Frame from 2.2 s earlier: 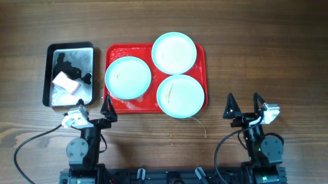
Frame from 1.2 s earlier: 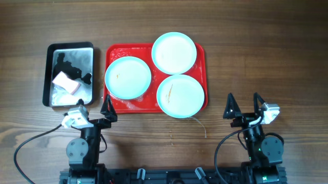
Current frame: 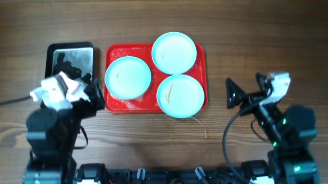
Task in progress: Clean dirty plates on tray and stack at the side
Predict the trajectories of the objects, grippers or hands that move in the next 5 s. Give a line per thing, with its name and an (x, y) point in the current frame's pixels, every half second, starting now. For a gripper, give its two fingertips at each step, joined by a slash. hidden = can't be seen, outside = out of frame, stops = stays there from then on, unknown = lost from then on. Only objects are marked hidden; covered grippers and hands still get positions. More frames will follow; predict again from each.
pink sponge: (66, 83) hidden (71, 86) (72, 87) (72, 83) (72, 77) hidden (84, 81) (83, 82) (77, 80) (78, 88)
black basin of soapy water: (69, 75) (69, 75) (69, 75) (69, 75) (69, 75) (69, 74) (69, 78) (70, 86) (70, 87) stops
robot's left gripper: (65, 86)/(95, 78) (85, 67)/(111, 59) (61, 91)/(74, 72) (62, 84)/(70, 75) (69, 87)/(70, 86) (74, 57)/(75, 56) (83, 66)/(86, 62) (74, 79)/(83, 72) (80, 78)/(80, 78) (68, 72)/(68, 72) (75, 84)/(75, 84)
robot's right gripper: (227, 78)/(255, 73) (217, 57)/(244, 55) (215, 62)/(240, 60) (214, 64)/(240, 62) (214, 65)/(240, 63) (214, 65)/(240, 63) (214, 67)/(240, 65) stops

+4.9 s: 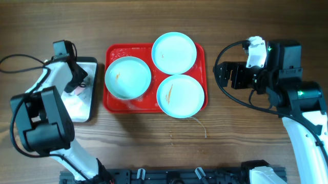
pink sponge: (78, 89) (77, 86) (76, 83) (82, 80) (99, 75) (108, 72) (111, 73) (113, 73) (118, 79) (117, 88) (121, 84)
robot's left gripper: (74, 83)/(75, 83) (75, 82)/(76, 82) (68, 73)/(68, 73) (76, 70)/(76, 70) (95, 64)/(95, 64) (107, 63)/(107, 63) (107, 63)/(107, 63) (109, 65)/(109, 65) (119, 72)/(119, 72) (118, 75)/(118, 75) (122, 86)/(122, 86)
robot's right gripper: (214, 69)/(240, 68) (214, 69)/(240, 68) (214, 68)/(240, 67) (214, 67)/(240, 66) (166, 53)/(181, 53) (150, 68)/(159, 69) (146, 76)/(154, 76) (150, 80)/(150, 80) stops

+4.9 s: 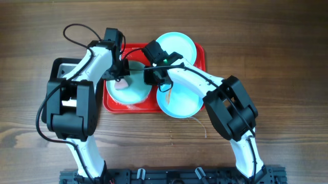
pink sponge: (121, 84) (122, 87) (127, 81) (131, 71) (124, 72) (129, 80) (125, 90) (128, 78) (125, 85) (124, 91) (120, 89)
pale green plate with small stain: (129, 82) (128, 78) (129, 76) (129, 76) (128, 75) (130, 83) (129, 83) (132, 73) (128, 82) (127, 87) (125, 87)
robot's left gripper: (121, 78)/(121, 78) (122, 85)/(122, 85) (123, 80)/(123, 80) (127, 74)/(127, 74) (116, 79)/(116, 79) (131, 69)/(131, 69) (122, 94)/(122, 94) (128, 66)/(128, 66) (122, 80)/(122, 80) (121, 87)/(121, 87) (117, 85)/(117, 85)

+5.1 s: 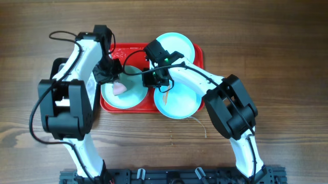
pink sponge: (119, 88) (116, 82) (113, 78) (113, 76) hidden hidden hidden hidden hidden (113, 75) (113, 75)
pale green plate with small stain: (125, 87) (137, 67) (159, 44) (149, 41) (142, 47) (143, 47) (141, 47) (140, 53) (144, 62) (166, 48) (226, 34)
robot's left gripper: (116, 82)/(116, 82) (112, 74)/(112, 74) (108, 68)/(109, 68) stops
robot's right gripper: (146, 85)/(147, 85) (163, 63)/(163, 63) (176, 37)/(176, 37) (165, 37)/(165, 37) (155, 42)/(155, 42) (155, 43)/(156, 43) (153, 41)/(153, 41) (151, 45)/(151, 45) (159, 57)/(159, 57) (184, 43)/(184, 43) (258, 35)/(259, 35)

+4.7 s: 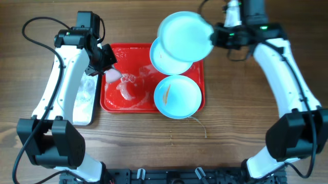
pink sponge: (113, 75) (113, 75) (113, 75) (113, 75) (113, 75) (113, 75) (113, 75) (113, 75) (113, 76) (113, 77) (118, 82)
pale green plate with small stain: (186, 37) (253, 33) (280, 53) (280, 67) stops
light blue plate with orange streak: (177, 97) (177, 97) (177, 97) (177, 97) (177, 97) (177, 97) (177, 97) (176, 94) (163, 91) (146, 86) (140, 85)
light blue plate with faint mark: (172, 54) (172, 54) (172, 54) (172, 54) (172, 54) (172, 54) (172, 54) (172, 49) (172, 46) stops
robot's right gripper: (213, 37)/(213, 37) (285, 40)/(285, 40) (299, 74)/(299, 74) (297, 76)/(302, 85) (290, 55)/(300, 67) (202, 78)/(214, 83) (198, 95)/(206, 98) (198, 98)/(200, 99) (188, 98)/(188, 98) (164, 82)/(165, 82) (161, 87)/(161, 87)

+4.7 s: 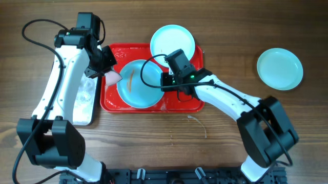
pink sponge: (113, 78) (121, 84) (130, 91) (136, 97) (132, 99) (134, 93) (137, 84) (134, 89) (128, 82) (130, 83) (132, 89)
robot's left gripper: (108, 69)/(108, 69) (110, 65)/(110, 65) (125, 82)/(125, 82) (138, 88)/(138, 88) (128, 93)/(128, 93) (129, 85)/(129, 85) (136, 72)/(136, 72) (134, 97)/(134, 97) (122, 73)/(122, 73) (126, 73)/(126, 73) (132, 81)/(132, 81)

